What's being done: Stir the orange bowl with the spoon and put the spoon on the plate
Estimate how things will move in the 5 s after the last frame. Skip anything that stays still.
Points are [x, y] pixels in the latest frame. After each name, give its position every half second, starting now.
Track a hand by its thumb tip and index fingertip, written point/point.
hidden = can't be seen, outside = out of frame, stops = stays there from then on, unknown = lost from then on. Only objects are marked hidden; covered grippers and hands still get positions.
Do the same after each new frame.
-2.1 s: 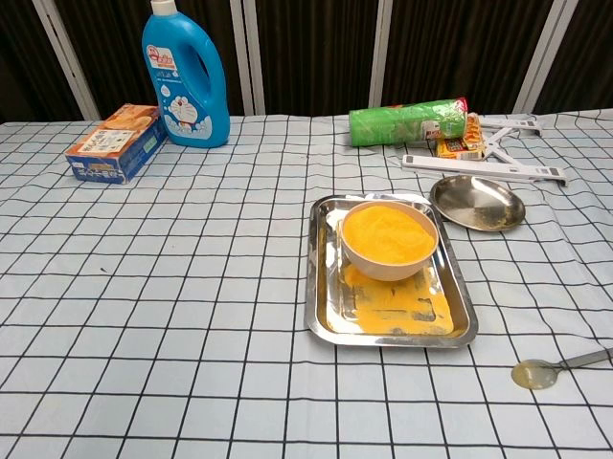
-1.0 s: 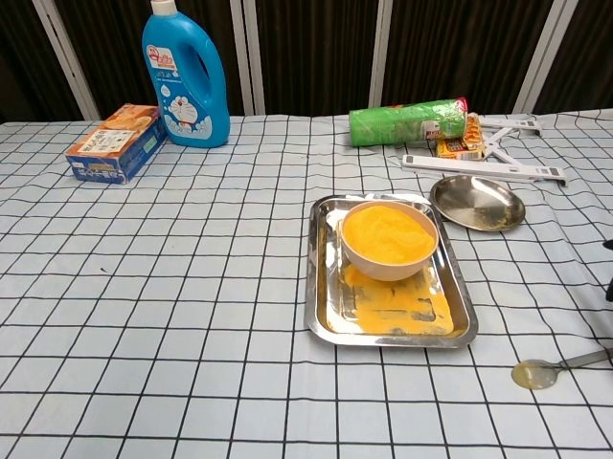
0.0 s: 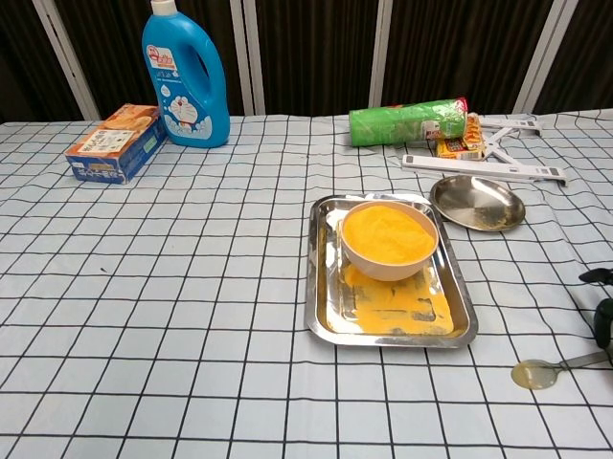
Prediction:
metal spoon: [565, 365] [569, 376] [574, 380] [561, 333] [523, 241] [462, 200] [433, 208] [425, 210] [422, 216] [421, 226] [421, 226]
five-fingered robot hand: [611, 372]/[603, 346] [611, 382]/[611, 365] [611, 381]/[611, 364] [607, 337]/[607, 321] [569, 246]/[570, 231] [504, 208]/[506, 196] [474, 213]/[474, 201] [465, 213]/[465, 200] [463, 216]/[457, 192] [465, 221]/[449, 178] [471, 247]/[452, 202]

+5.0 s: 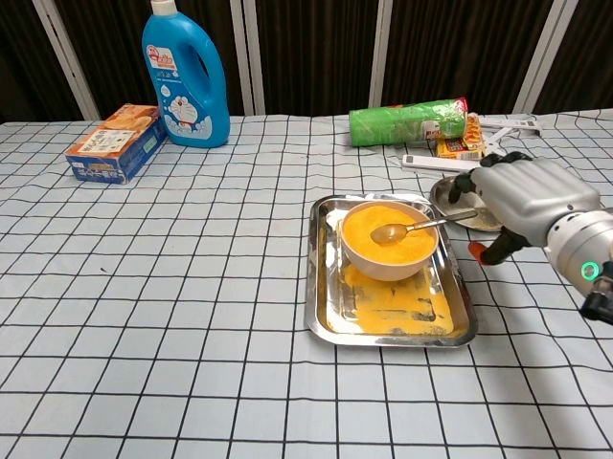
five-fingered robot hand: [471, 247]/[452, 202] [473, 259]/[459, 224] [479, 254]/[460, 216] [466, 232]/[448, 193] [458, 236]/[446, 211] [456, 236]/[448, 217] [453, 240]/[446, 223] [452, 239]/[447, 226] [450, 237]/[446, 226] stops

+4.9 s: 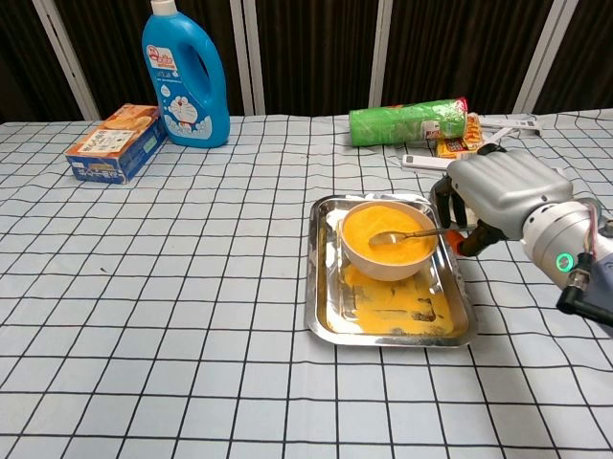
metal spoon: [421, 233] [421, 231] [420, 218] [425, 202] [400, 210] [399, 210] [413, 209] [412, 207] [407, 216] [416, 222] [420, 216]
five-fingered robot hand: [447, 234]/[445, 227] [448, 233]/[446, 226] [447, 220]/[446, 212] [456, 195]/[451, 186] [430, 204]/[418, 193] [426, 205]/[414, 193] [439, 206]/[427, 194] [438, 203]/[427, 190] [434, 211]/[422, 199] [442, 217]/[431, 207] [447, 211]/[436, 200]

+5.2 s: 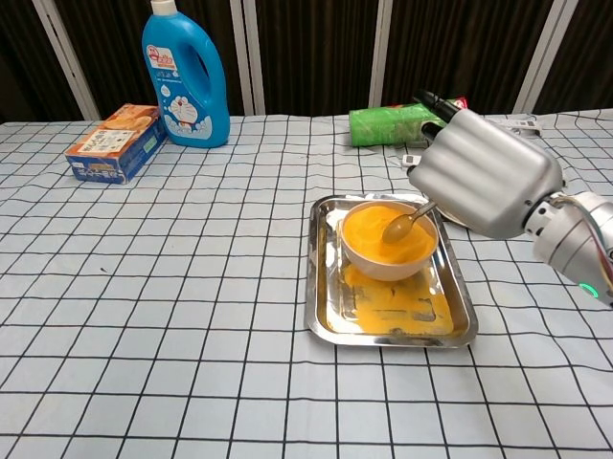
metal spoon: [420, 211] [428, 201] [432, 206] [431, 208] [438, 198] [438, 203] [431, 204] [422, 200] [411, 203] [408, 210] [425, 204]
five-fingered robot hand: [446, 207]/[435, 195] [453, 195]/[443, 184] [451, 201]/[440, 190] [445, 202]/[434, 192] [454, 189]/[443, 178] [452, 197]/[442, 186] [441, 200]/[431, 188] [431, 196]/[422, 184] [422, 197]/[412, 186] [422, 205]/[411, 193] [442, 196]/[431, 184]

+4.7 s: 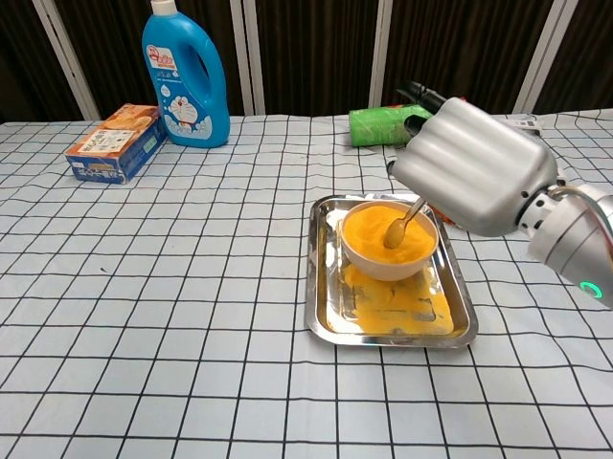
metal spoon: [412, 211] [433, 199] [417, 203] [422, 192] [450, 152] [488, 156] [494, 171] [469, 193] [455, 204] stops
five-fingered robot hand: [430, 206]/[419, 193] [449, 189]/[439, 178] [431, 192]/[421, 182] [438, 179]/[430, 169] [468, 137]/[460, 127] [505, 145]/[495, 135] [505, 166]/[494, 157] [492, 173]/[456, 143] [492, 171]/[440, 121] [498, 167]/[443, 107] outside

